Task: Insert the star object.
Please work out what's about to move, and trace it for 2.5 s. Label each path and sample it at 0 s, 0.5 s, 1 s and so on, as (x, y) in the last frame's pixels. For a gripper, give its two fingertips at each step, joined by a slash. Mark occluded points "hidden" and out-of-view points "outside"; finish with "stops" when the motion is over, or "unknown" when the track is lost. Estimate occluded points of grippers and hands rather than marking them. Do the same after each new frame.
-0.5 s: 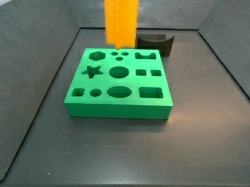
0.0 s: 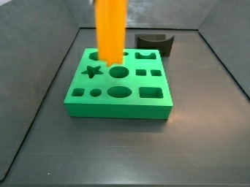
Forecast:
orange star-shaped peg: (111, 27) (98, 39) (89, 41) (87, 44) (88, 47) (89, 49)
robot gripper: (92, 5)/(127, 3) (81, 27)/(111, 25) (72, 29)/(101, 28) (70, 33)/(98, 31) (72, 36)/(100, 34) (74, 39)/(102, 37)

